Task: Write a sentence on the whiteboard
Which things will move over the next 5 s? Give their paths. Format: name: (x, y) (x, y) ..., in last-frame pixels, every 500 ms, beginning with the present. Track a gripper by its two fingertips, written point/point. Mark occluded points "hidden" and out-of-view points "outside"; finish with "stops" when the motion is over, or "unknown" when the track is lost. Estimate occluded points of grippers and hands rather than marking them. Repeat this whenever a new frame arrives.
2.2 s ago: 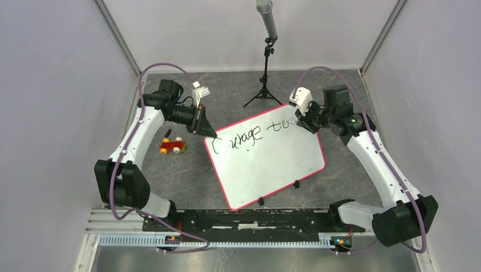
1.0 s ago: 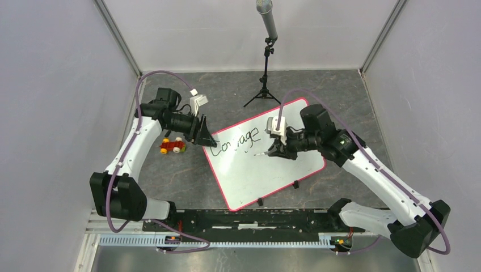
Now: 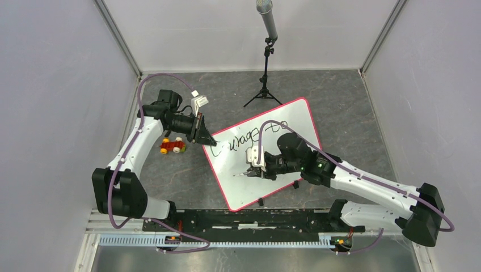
whiteboard marker: (249, 174) (247, 174) (245, 175) (242, 173) (241, 169) (239, 169) (241, 172) (243, 171) (242, 164) (245, 171) (245, 171)
robot's right gripper: (247, 173)/(247, 172) (245, 174)/(245, 173) (243, 176)/(243, 175) (241, 172)/(241, 170) (241, 168)/(241, 167) (238, 169)/(238, 167) (241, 172)/(241, 171) (241, 166)/(241, 164) (241, 160)/(241, 158) (244, 169)/(244, 168) (245, 170)/(245, 169)

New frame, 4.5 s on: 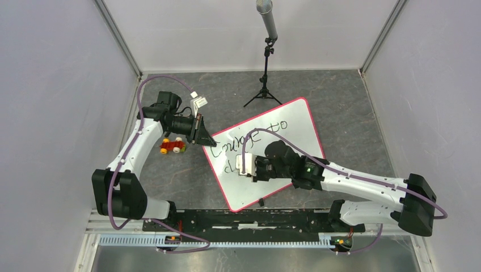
whiteboard marker: (245, 172) (245, 171) (246, 166) (248, 168) (249, 168) (250, 165) (250, 167) (251, 165) (252, 162) stops
robot's right gripper: (245, 170)/(245, 169) (245, 169)/(245, 168) (245, 163)/(245, 161) (248, 170)/(248, 169) (252, 165)/(252, 164) (249, 163)/(249, 161) (249, 165)/(249, 164) (251, 166)/(251, 165) (251, 162)/(251, 161) (254, 165)/(254, 163) (253, 159)/(253, 158)

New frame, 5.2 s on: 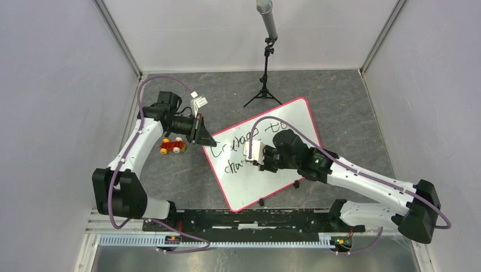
whiteboard marker: (253, 161) (255, 163) (255, 159) (258, 159) (261, 162) (262, 159) (261, 157) (262, 158) (263, 160) stops

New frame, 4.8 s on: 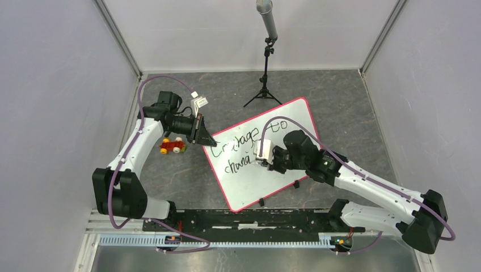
whiteboard marker: (265, 162) (264, 161) (264, 160) (266, 157) (267, 156) (266, 155) (266, 156) (270, 159) (275, 155) (280, 151) (279, 152)
robot's right gripper: (262, 162)/(262, 161) (258, 170)/(258, 168) (262, 157)/(262, 156) (263, 159)/(263, 157) (267, 155)/(267, 154) (265, 155)/(265, 153) (263, 157)/(264, 156) (266, 161)/(266, 160) (270, 158)/(270, 157) (279, 147)/(280, 146) (276, 151)/(277, 150)

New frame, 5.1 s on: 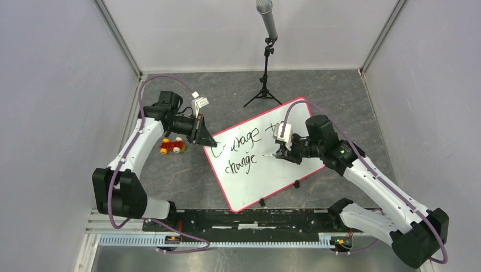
whiteboard marker: (278, 155) (277, 154) (282, 152) (281, 148) (280, 150) (283, 155) (284, 149) (284, 147) (286, 153) stops
robot's right gripper: (276, 155)/(276, 153) (274, 154)/(275, 153) (280, 151)/(280, 149) (278, 145)/(279, 144) (278, 147)/(278, 146) (280, 156)/(280, 155) (282, 146)/(282, 145) (281, 146)/(282, 144) (284, 153)/(284, 152) stops

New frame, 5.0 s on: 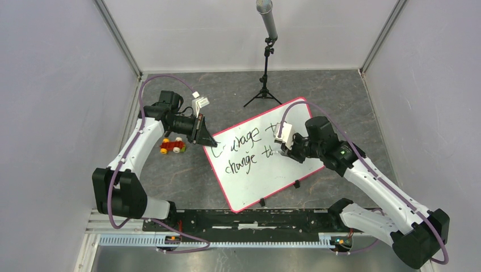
whiteboard marker: (284, 153) (286, 152) (286, 152) (286, 150) (289, 152) (290, 151) (289, 148) (290, 147) (293, 147) (294, 147) (293, 142)
robot's right gripper: (282, 151)/(283, 150) (284, 151)/(284, 150) (284, 151)/(284, 150) (284, 148)/(285, 147) (286, 151)/(286, 150) (287, 151)/(288, 150) (286, 147)/(287, 145) (289, 143)/(290, 142) (290, 149)/(290, 148) (291, 144)/(292, 143) (288, 140)/(288, 138)

